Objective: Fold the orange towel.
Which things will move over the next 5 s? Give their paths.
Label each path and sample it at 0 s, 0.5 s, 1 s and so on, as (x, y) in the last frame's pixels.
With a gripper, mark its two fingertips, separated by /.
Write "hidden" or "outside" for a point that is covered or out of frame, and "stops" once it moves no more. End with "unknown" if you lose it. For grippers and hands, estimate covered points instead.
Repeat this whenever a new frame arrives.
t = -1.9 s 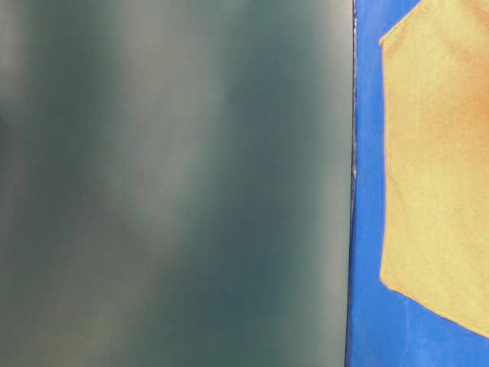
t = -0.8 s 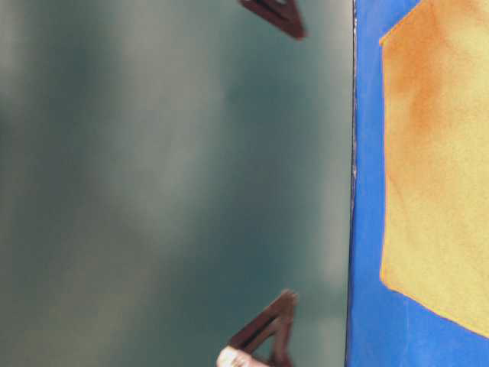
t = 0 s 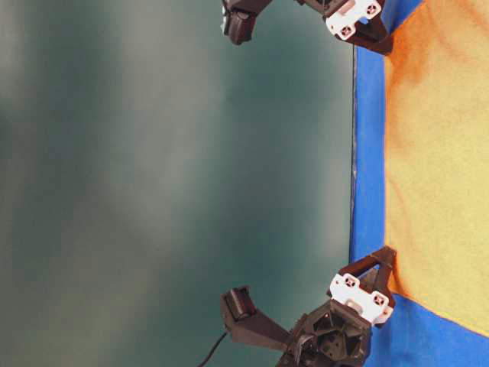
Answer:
orange towel: (439, 162) (438, 161) (421, 158) (429, 158) (448, 155) (458, 156) (458, 161) stops
robot's left gripper: (371, 268)/(385, 245) (383, 262)/(384, 260) (321, 247)/(323, 245) (338, 258)/(339, 257) (417, 288)/(420, 289) (471, 307)/(475, 309) (476, 307)/(487, 312) (395, 295)/(429, 309) (374, 297)/(399, 294) (420, 291)/(450, 284) (440, 285)/(450, 284)
robot's right gripper: (385, 57)/(374, 35) (385, 39)/(381, 30) (341, 43)/(338, 34) (348, 42)/(344, 33) outside outside outside outside outside (445, 0)/outside outside

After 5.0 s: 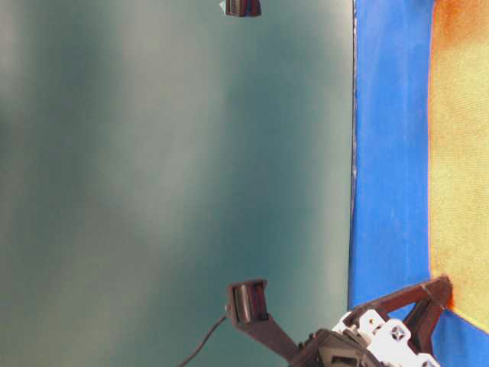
orange towel: (460, 161) (444, 161) (404, 161) (393, 156) (381, 130) (386, 121) (378, 50) (406, 43) (434, 95) (434, 123) (438, 141)
robot's left gripper: (439, 285)/(450, 284) (442, 281)/(446, 281) (331, 281)/(333, 281) (313, 278)/(315, 277) (296, 198)/(298, 198) (281, 104)/(284, 104) outside outside (444, 110)/(450, 109) (458, 130)/(465, 129) (427, 131)/outside
robot's right gripper: outside outside outside outside (277, 54)/(275, 48) (257, 137)/(254, 129) (255, 113)/(251, 105) (280, 103)/(275, 96) (312, 168)/(305, 161) (315, 177)/(308, 170) (322, 180)/(302, 161)

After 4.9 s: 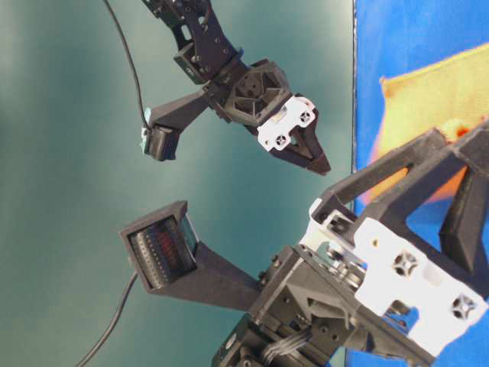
orange towel: (439, 139) (437, 148) (437, 148) (437, 148) (437, 148) (437, 148) (437, 148) (439, 145) (425, 142) (417, 141) (420, 136)
robot's left gripper: (427, 130)/outside (337, 207)/(372, 222) (246, 321)/(254, 344) (245, 357)/outside (245, 304)/(252, 308) (315, 225)/(330, 203) (367, 202)/(383, 182) (384, 193)/(386, 191) (350, 191)/(352, 189) (318, 186)/(319, 184) (338, 192)/(341, 191)
robot's right gripper: (322, 179)/(302, 160) (288, 159)/(271, 142) (254, 53)/(244, 52) outside (270, 33)/(265, 28) (344, 99)/(331, 81) (398, 100)/(381, 81) (390, 101)/(384, 95) (367, 100)/(362, 93) (324, 98)/(319, 92) (345, 67)/(339, 65)

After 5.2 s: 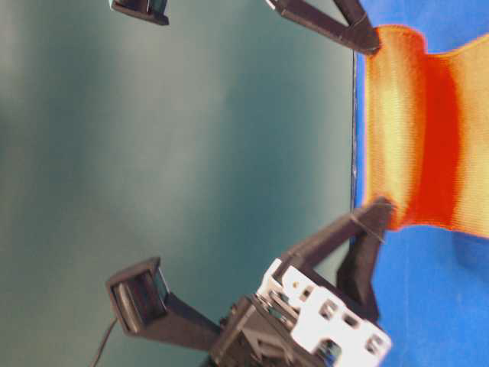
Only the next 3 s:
orange towel: (427, 131) (457, 131) (463, 133) stops
robot's left gripper: (377, 201)/(380, 201) (485, 219)/outside outside (420, 232)/(461, 246) (268, 353)/outside outside outside
robot's right gripper: (375, 46)/(368, 47) (477, 26)/(464, 30) outside/(481, 40) (440, 26)/(411, 41) outside outside outside

